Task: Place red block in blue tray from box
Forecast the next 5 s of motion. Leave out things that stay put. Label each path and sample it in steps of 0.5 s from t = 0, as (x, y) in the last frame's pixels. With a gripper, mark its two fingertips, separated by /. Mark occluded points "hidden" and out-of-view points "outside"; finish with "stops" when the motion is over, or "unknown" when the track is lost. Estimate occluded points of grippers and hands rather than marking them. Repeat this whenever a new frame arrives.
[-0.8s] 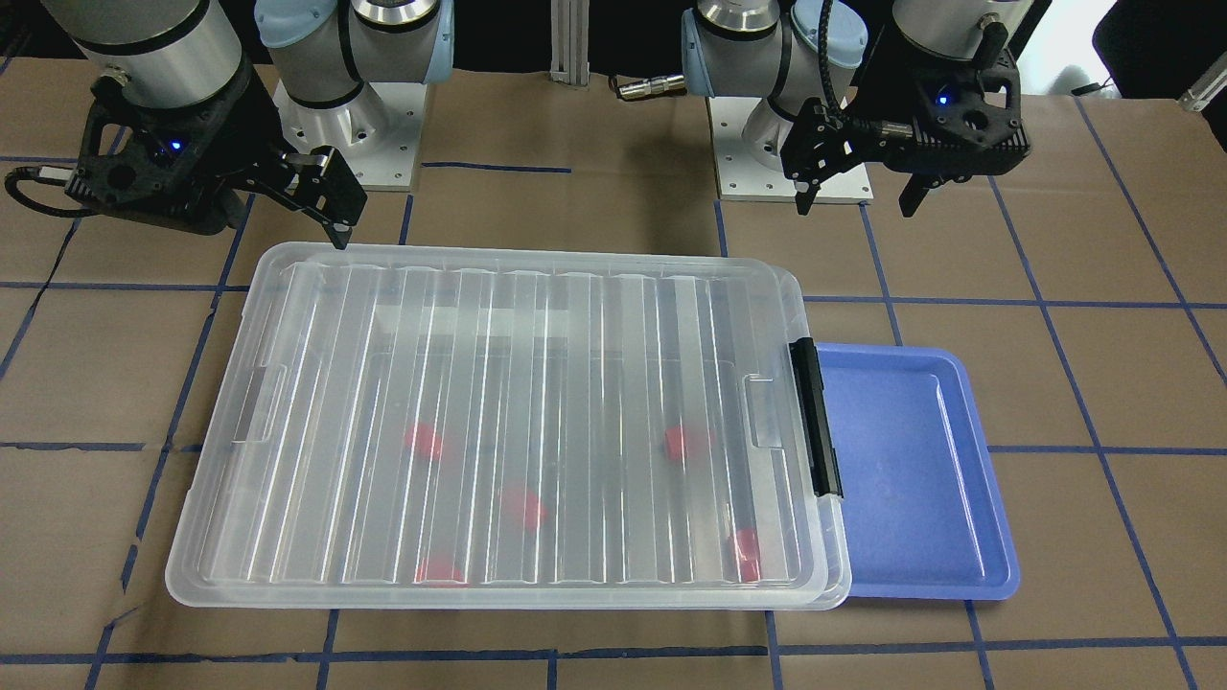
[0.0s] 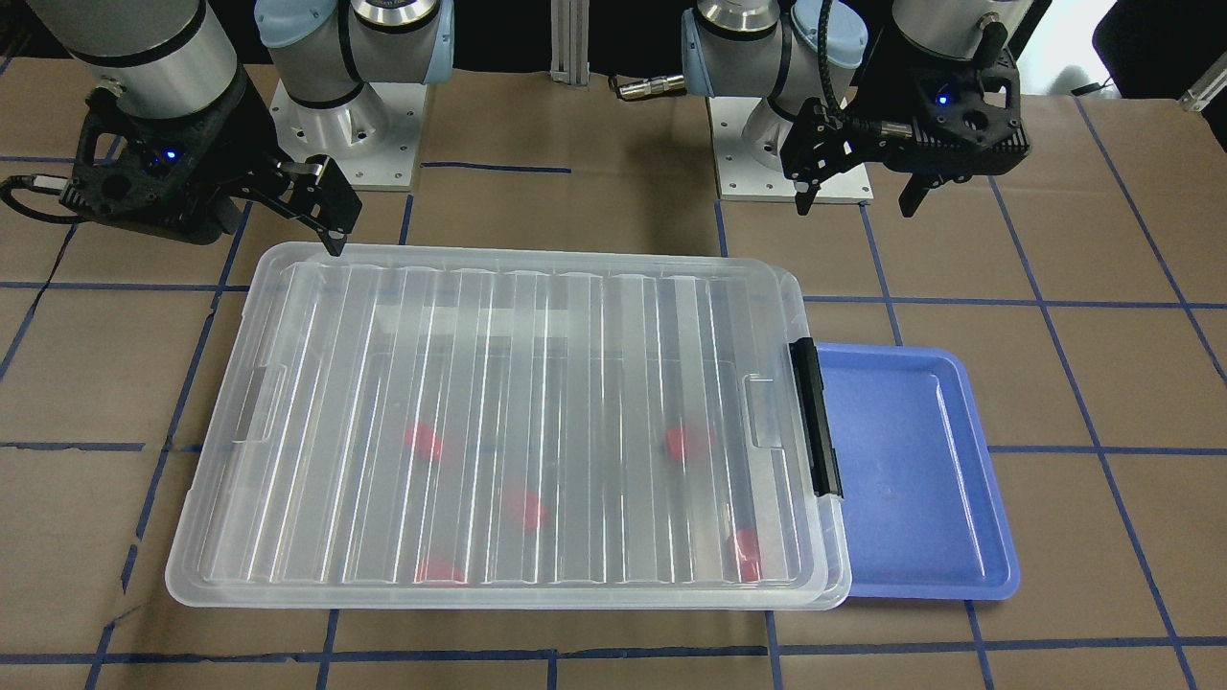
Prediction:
clear plastic box lid: (512, 418) (512, 418) (512, 418) (512, 418) (509, 418) (500, 419) (491, 420) (429, 417) (367, 414) (305, 410) (280, 407)
robot's left gripper: (900, 211)/(805, 209) (901, 211)/(806, 209) (900, 211)/(805, 209) (900, 211)/(805, 209) (899, 211)/(804, 209) (899, 211)/(804, 209) (899, 211)/(804, 209) (898, 213)/(803, 208) (894, 230)/(798, 209) (867, 266)/(785, 218) (835, 293)/(791, 221)
robot's right gripper: (337, 247)/(240, 227) (322, 246)/(226, 224) (238, 266)/(144, 245) (249, 328)/(164, 310) (268, 359)/(187, 346) (257, 361)/(173, 351) (237, 366)/(151, 360) (186, 373)/(98, 371) (113, 370)/(21, 366) (52, 362)/outside (24, 354)/outside

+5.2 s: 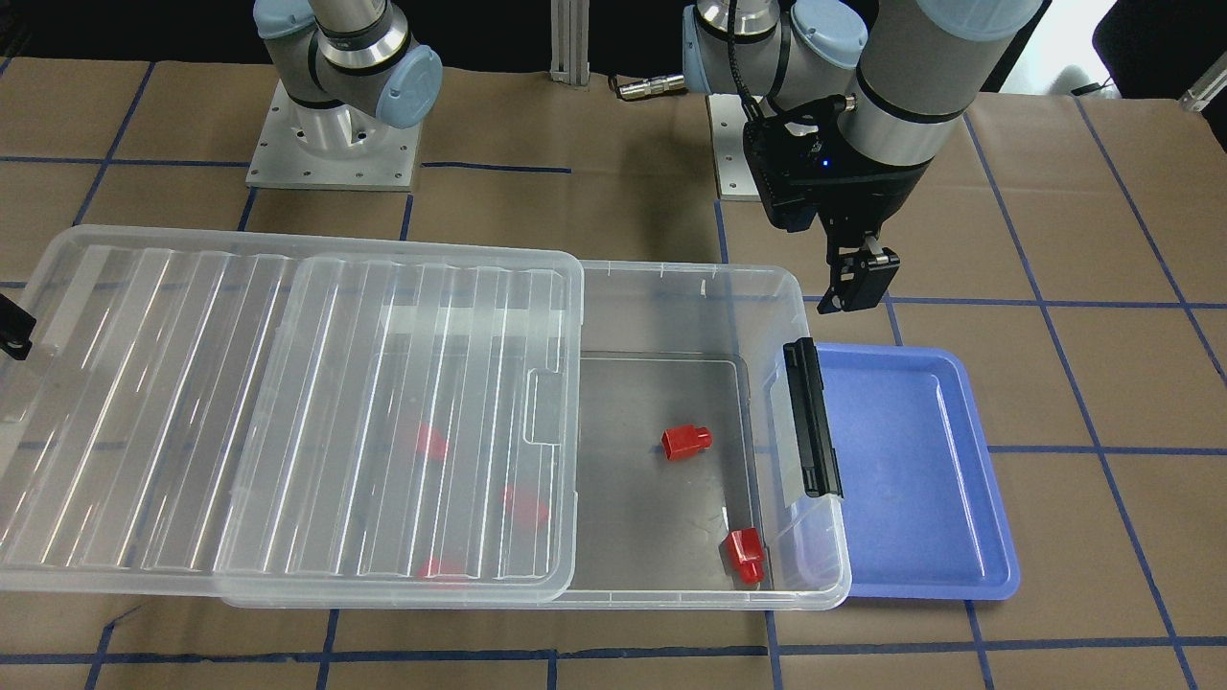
robot's left gripper: (827, 307)/(797, 233) (794, 373)/(782, 302) (728, 446)/(725, 376) (701, 480)/(701, 413) (694, 487)/(694, 425) (692, 469)/(692, 446) (711, 426)/(711, 425) (759, 380)/(759, 379) (806, 311)/(793, 282) (868, 274)/(789, 225) (884, 246)/(784, 235)
robot's right gripper: (18, 352)/outside outside (68, 295)/outside (253, 247)/(159, 225) (347, 230)/(251, 215) (345, 237)/(249, 222) (343, 240)/(246, 223) (343, 239)/(247, 222) (311, 254)/(218, 237) (133, 281)/(46, 269) (0, 299)/outside

